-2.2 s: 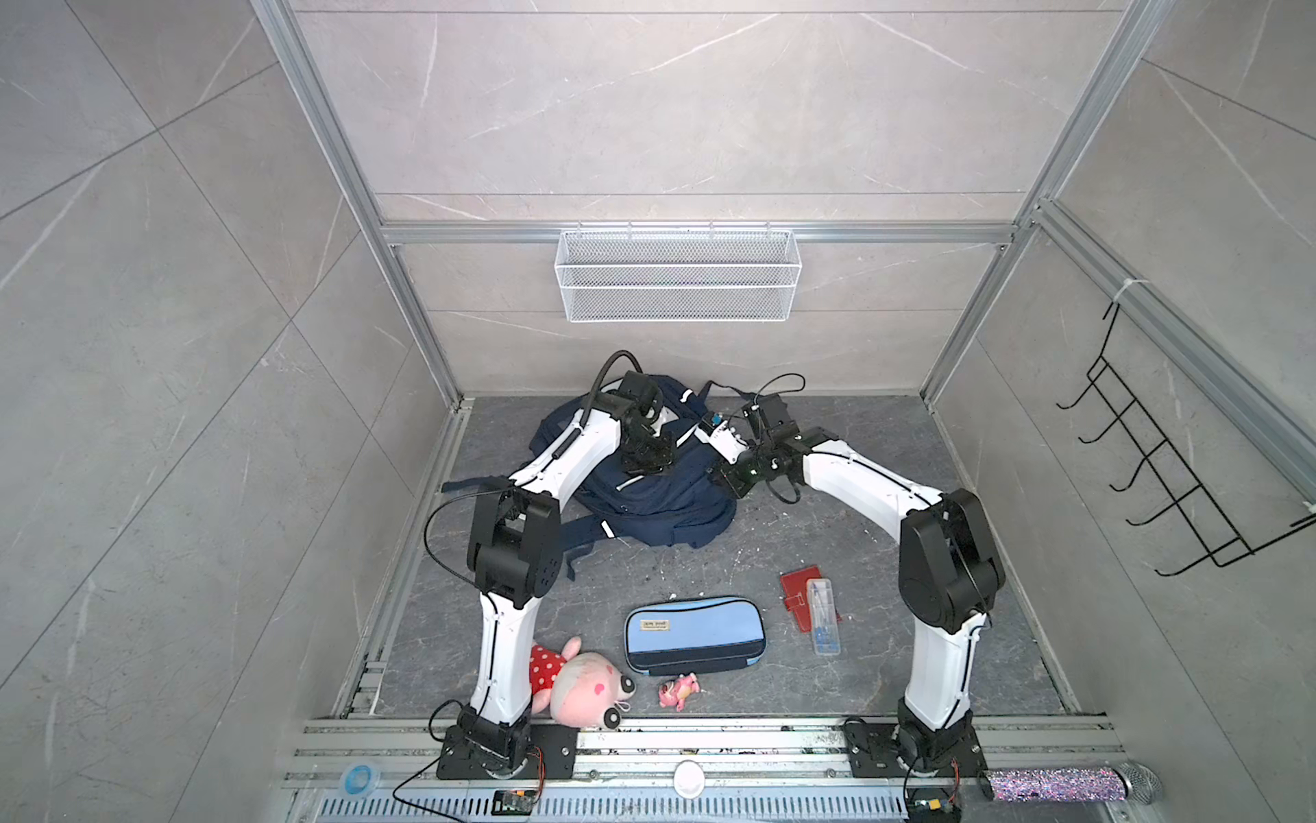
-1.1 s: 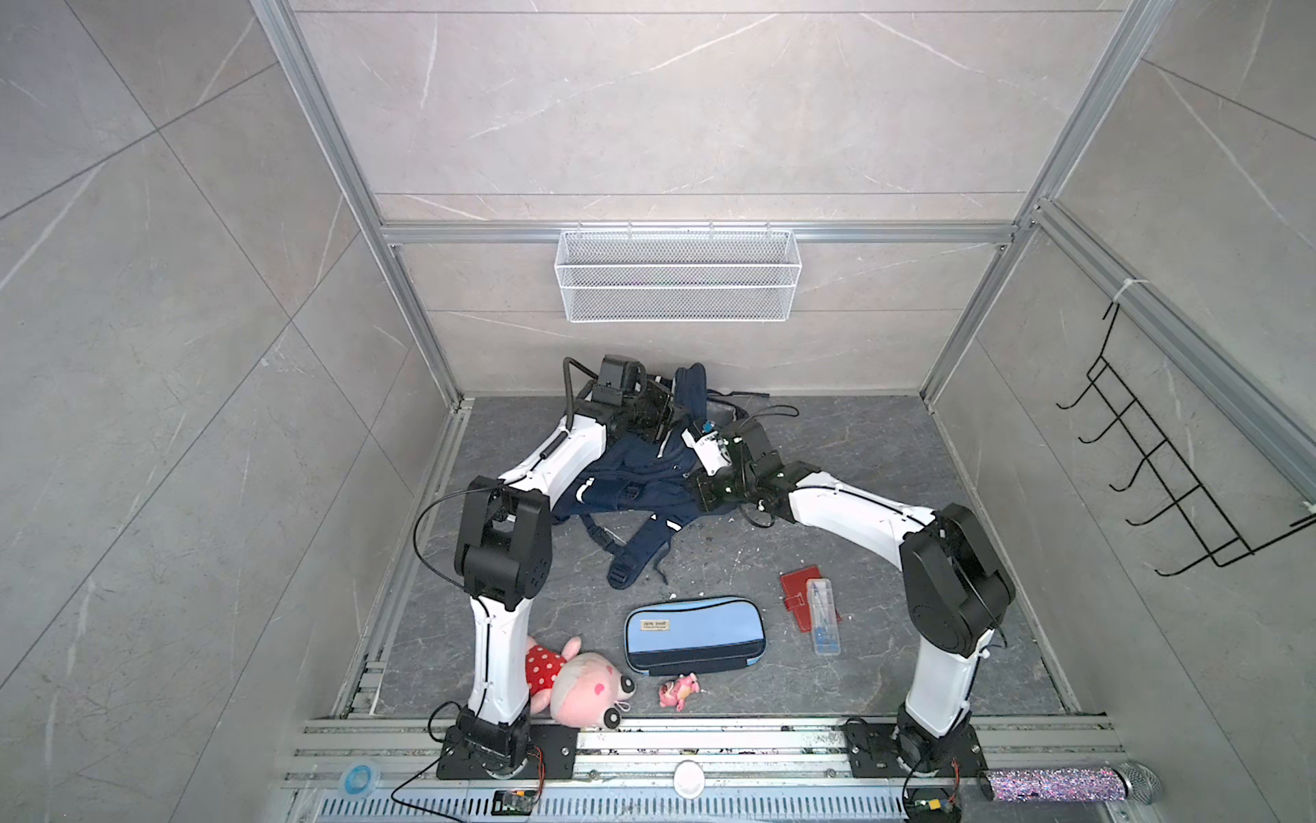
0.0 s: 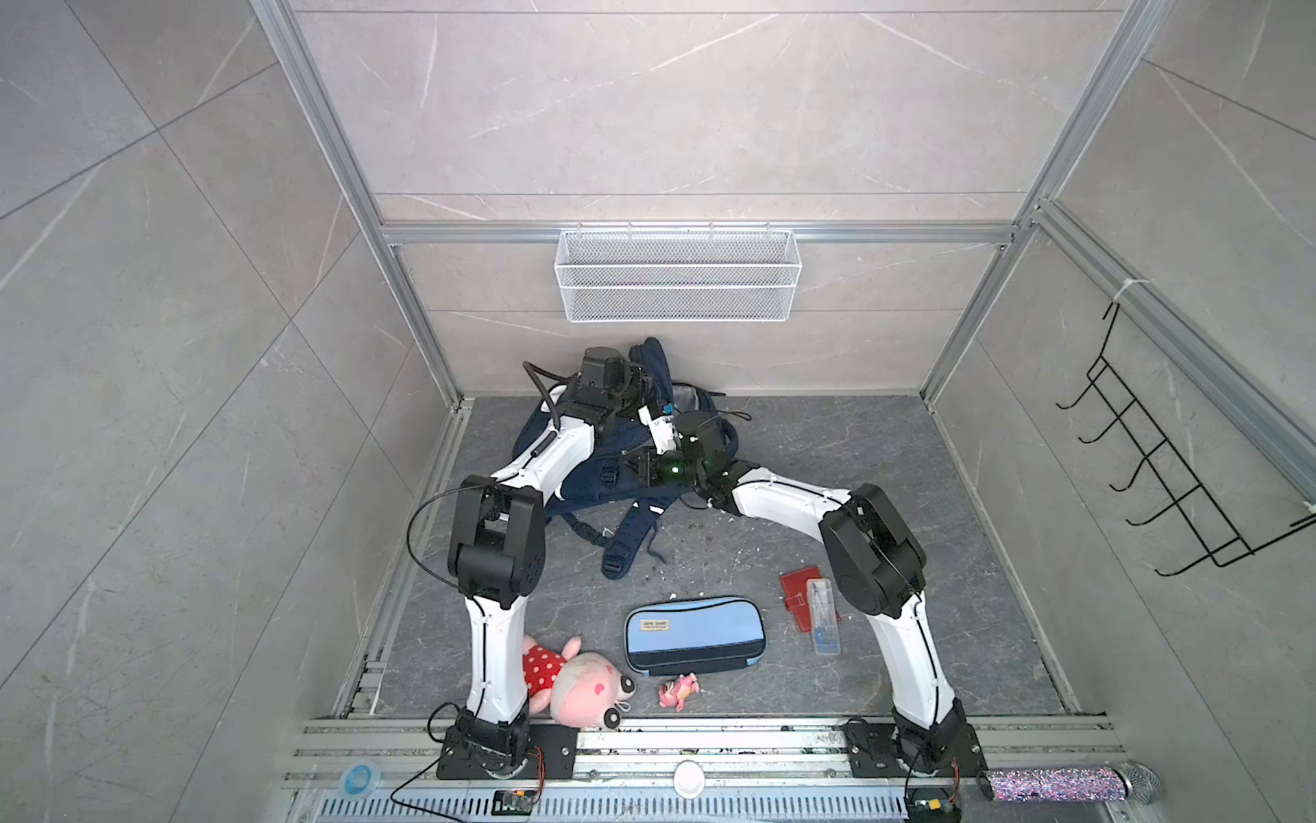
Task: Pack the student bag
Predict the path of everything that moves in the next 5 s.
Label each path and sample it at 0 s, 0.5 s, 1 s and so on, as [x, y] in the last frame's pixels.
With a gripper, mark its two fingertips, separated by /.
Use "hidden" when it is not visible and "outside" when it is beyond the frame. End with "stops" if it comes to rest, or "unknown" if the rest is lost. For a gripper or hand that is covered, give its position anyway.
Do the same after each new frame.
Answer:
robot's left gripper: [654, 375]/[654, 375] [651, 390]/[651, 390] [657, 390]/[657, 389] [658, 396]/[658, 395] [663, 396]/[663, 396] [656, 393]/[656, 392] [650, 415]/[666, 392] [620, 519]/[656, 503] [617, 624]/[652, 619] [632, 633]/[656, 631] [654, 605]/[655, 605]
robot's right gripper: [617, 465]/[618, 464] [622, 481]/[624, 481] [606, 486]/[607, 485] [602, 494]/[604, 493] [585, 540]/[595, 533] [650, 529]/[669, 515] [698, 551]/[723, 540] [703, 566]/[729, 558] [719, 543]/[747, 547] [724, 543]/[753, 548] [723, 526]/[748, 527]

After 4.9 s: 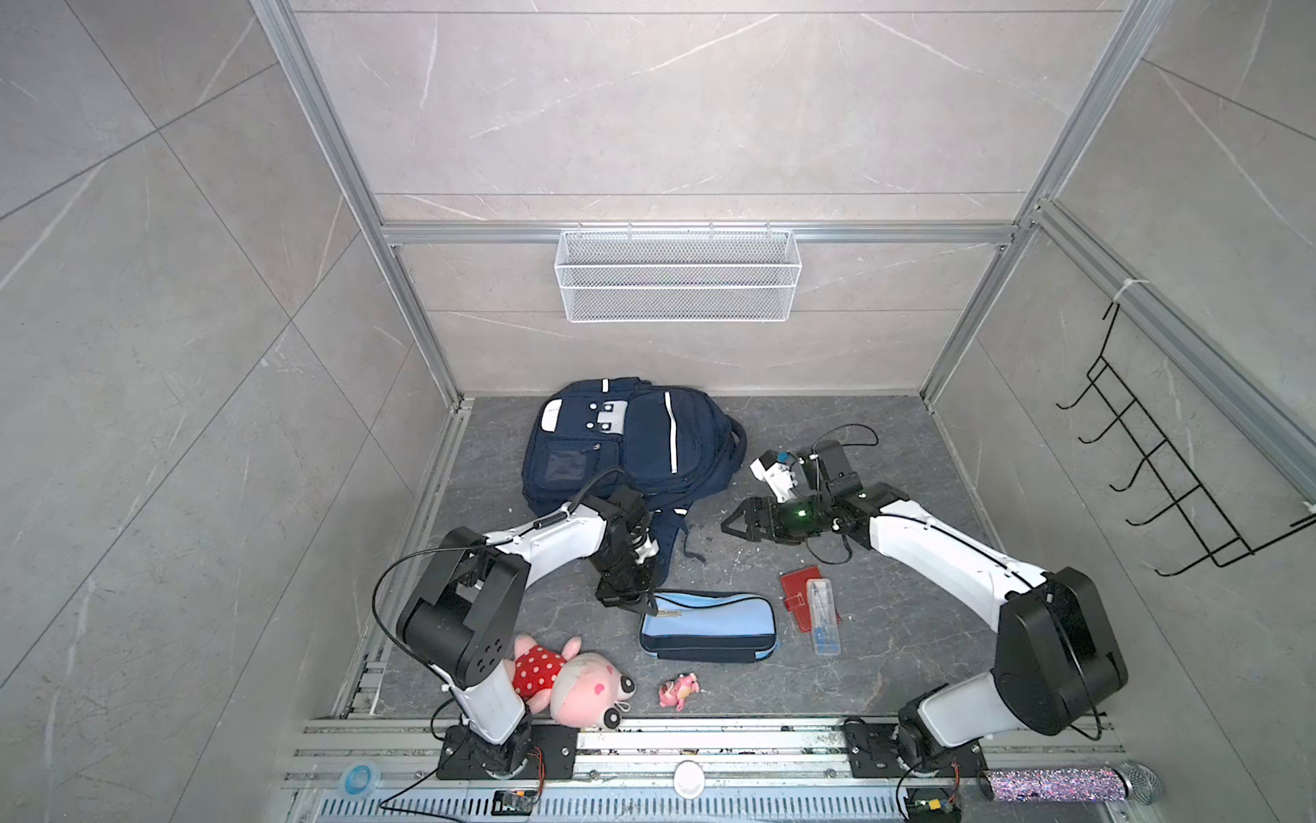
navy blue backpack: [633, 446] [633, 446] [633, 446] [633, 446] [633, 446] [633, 446] [636, 449] [653, 460] [693, 482] [693, 474] [693, 471]
light blue pencil case: [707, 625] [707, 558] [730, 538] [753, 517] [771, 502] [786, 489] [791, 481] [781, 474] [746, 471] hidden hidden
robot's left gripper: [653, 615]/[654, 615] [658, 531]/[659, 532] [663, 522]/[664, 522] [653, 481]/[690, 494] [671, 420]/[697, 418] [679, 438]/[713, 436] [694, 447]/[694, 447] [697, 438]/[698, 438] [723, 437]/[724, 436] [733, 420]/[733, 419] [732, 417]/[732, 417]
robot's right gripper: [723, 529]/[749, 532] [723, 519]/[742, 509] [714, 540]/[727, 530] [738, 529]/[739, 528] [789, 479]/[791, 479] [801, 478]/[803, 478] [802, 481]/[804, 482] [801, 461]/[802, 462] [753, 465]/[755, 467] [697, 453]/[698, 455] [675, 455]/[679, 462]

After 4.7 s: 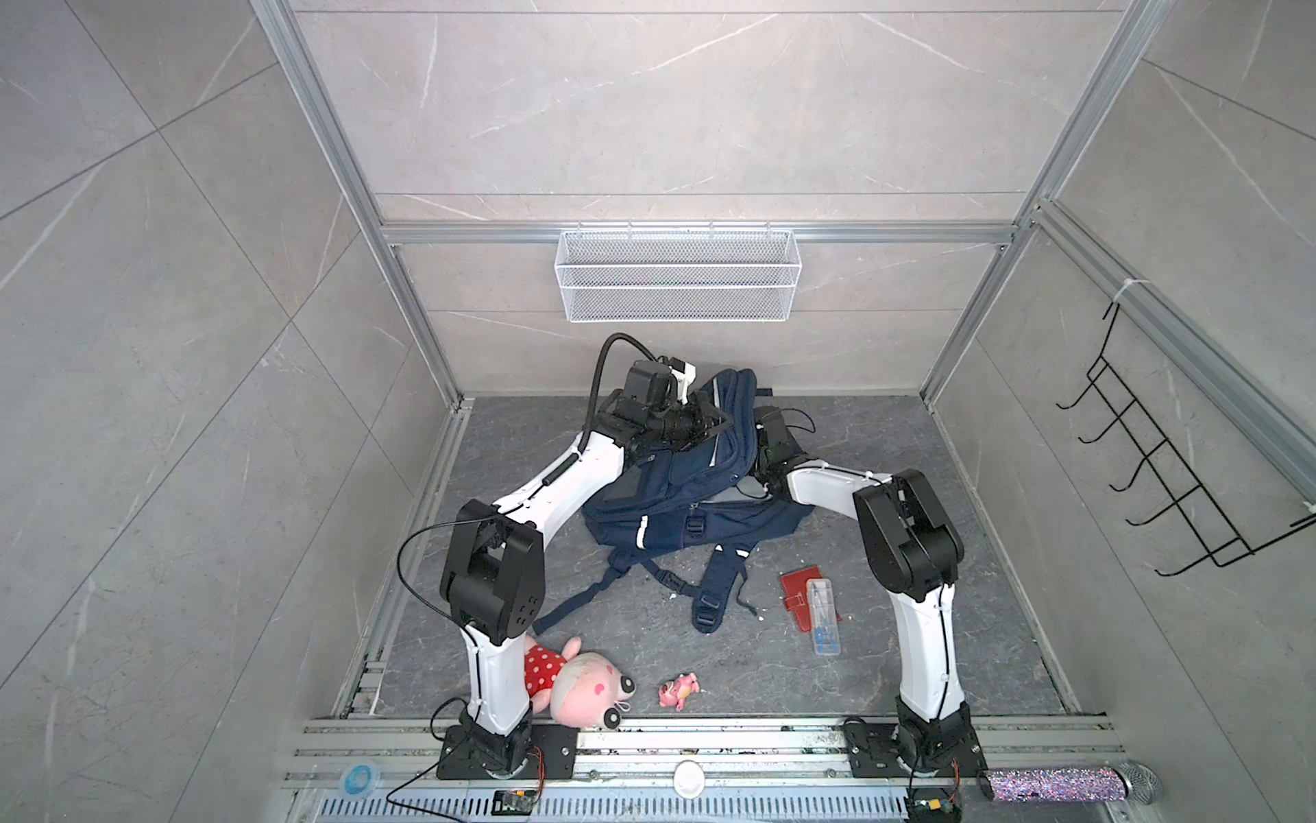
robot's left gripper: [732, 418]/[733, 418] [732, 416]/[732, 415] [716, 416]/[717, 416] [706, 421]/[706, 421] [712, 435]/[713, 434] [722, 460]/[732, 455] [629, 463]/[663, 440] [566, 511]/[599, 481] [593, 510]/[608, 492] [614, 497]/[614, 496] [630, 491]/[631, 491]
robot's right gripper: [690, 453]/[691, 455] [670, 456]/[675, 464] [665, 448]/[685, 468] [716, 432]/[742, 456] [788, 454]/[821, 480] [788, 468]/[824, 492] [774, 466]/[811, 489] [715, 474]/[755, 484] [684, 498]/[723, 500] [680, 509]/[711, 506] [690, 531]/[713, 527]

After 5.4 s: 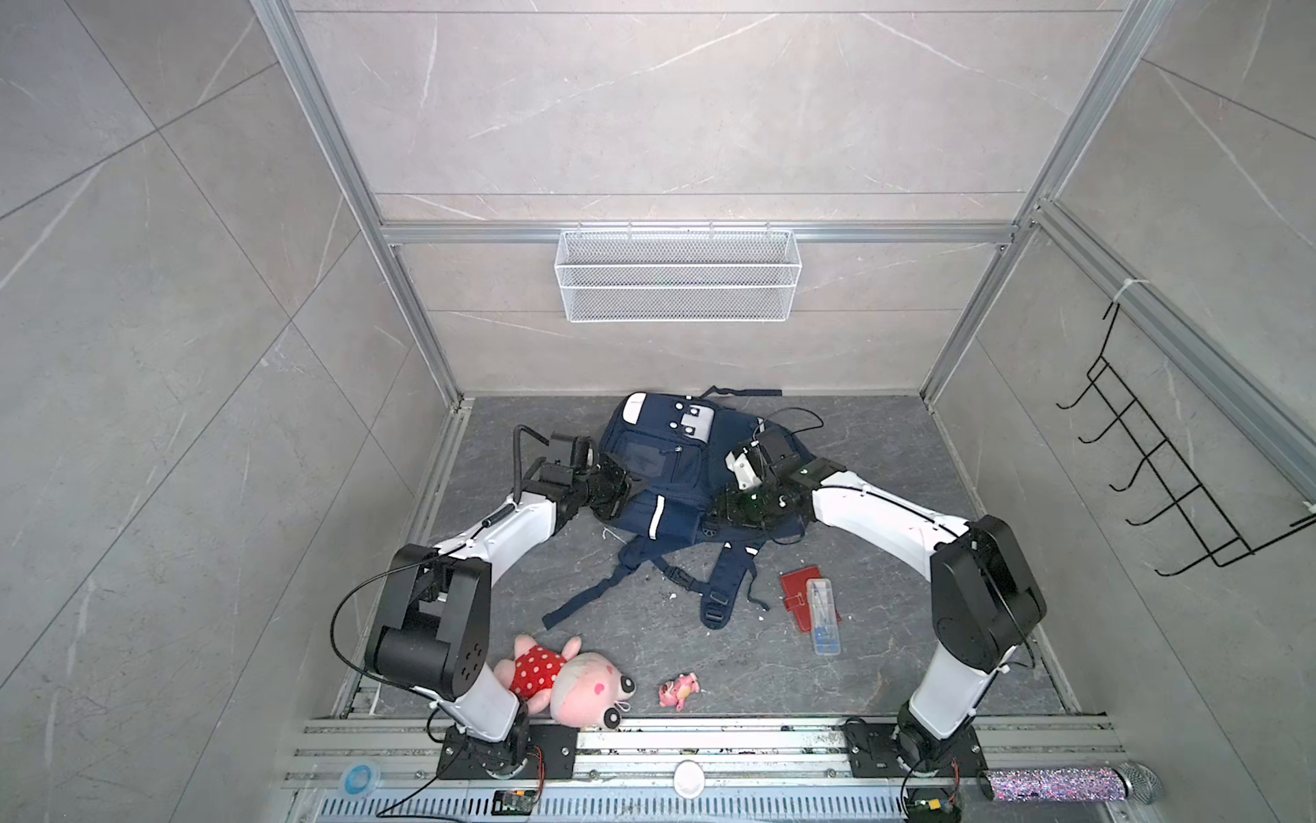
navy blue backpack: [701, 469] [697, 465] [693, 463] [691, 463] [669, 463] [674, 462] [675, 463] [666, 467] [663, 470] [665, 472] [675, 470]
robot's left gripper: [646, 483]/[646, 482] [647, 481]/[647, 480] [645, 479]/[645, 478] [636, 479]/[637, 478] [607, 473]/[607, 472] [606, 464]/[607, 462] [609, 477]/[629, 457] [654, 505]/[665, 491] [648, 495]/[650, 492] [641, 492]/[643, 489] [639, 481]/[641, 479]
robot's right gripper: [705, 518]/[726, 521] [698, 504]/[717, 512] [699, 498]/[703, 500] [704, 498]/[705, 498] [747, 496]/[749, 496] [769, 497]/[770, 496] [728, 508]/[729, 507] [685, 525]/[686, 524] [707, 518]/[708, 518] [762, 485]/[763, 485] [765, 498]/[766, 497]

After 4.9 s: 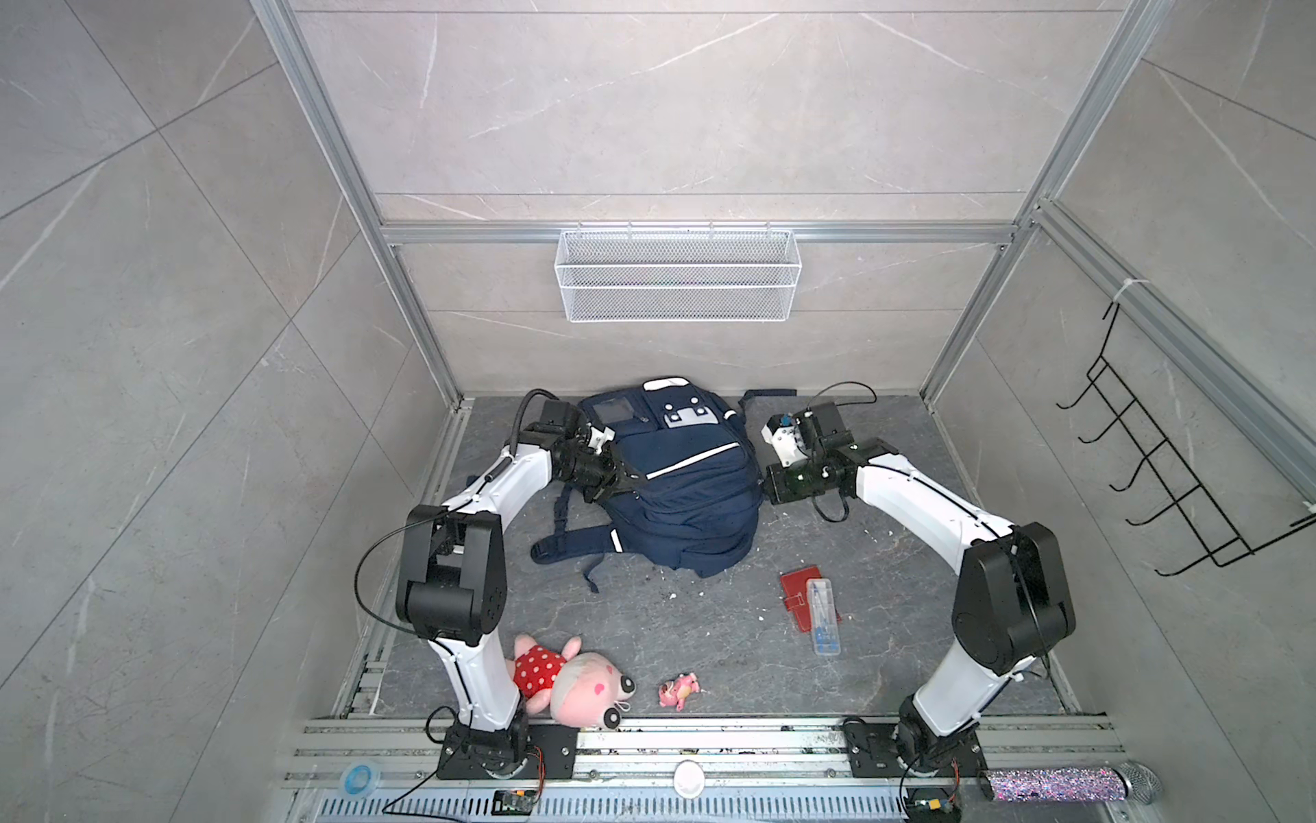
navy blue backpack: [670, 473] [693, 455] [693, 455] [693, 455] [693, 455] [694, 455] [696, 456] [694, 462] [690, 470] [683, 473] [676, 472]
robot's left gripper: [639, 483]/[642, 481] [617, 446]/[638, 426] [637, 486]/[672, 462] [662, 499]/[689, 469] [663, 500]/[684, 474] [667, 498]/[677, 486] [667, 493]/[667, 492] [648, 499]/[649, 499] [638, 508]/[638, 507] [606, 508]/[635, 487] [591, 493]/[619, 466]
robot's right gripper: [765, 489]/[766, 489] [742, 521]/[742, 521] [728, 514]/[741, 510] [736, 513]/[758, 508] [727, 516]/[736, 512] [734, 515]/[735, 514] [760, 502]/[761, 502] [772, 476]/[773, 476] [777, 477]/[788, 475] [744, 489]/[770, 466] [725, 516]/[744, 490]

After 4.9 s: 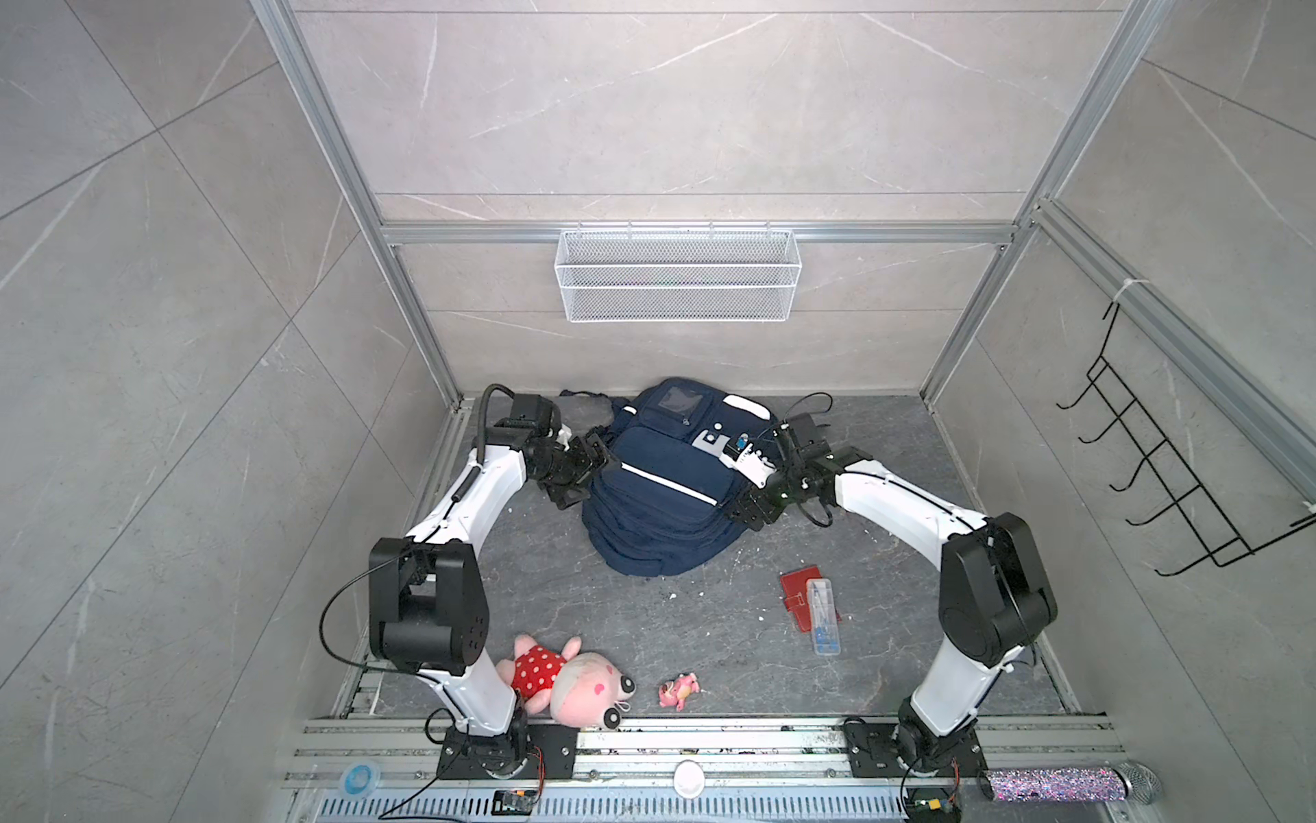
robot's left gripper: [589, 492]/[619, 467] [595, 490]/[620, 465] [596, 494]/[619, 472] [605, 497]/[619, 484] [598, 506]/[623, 488] [610, 491]/[627, 477] [619, 502]/[634, 486] [626, 502]/[632, 494] [633, 488]/[633, 487] [634, 462]/[635, 461] [637, 459]/[637, 458]
robot's right gripper: [728, 516]/[748, 490] [710, 518]/[726, 492] [702, 519]/[717, 495] [705, 517]/[718, 497] [704, 517]/[717, 498] [700, 516]/[714, 499] [699, 515]/[712, 499] [698, 514]/[712, 499] [701, 519]/[717, 500] [719, 516]/[734, 496] [712, 518]/[726, 504]

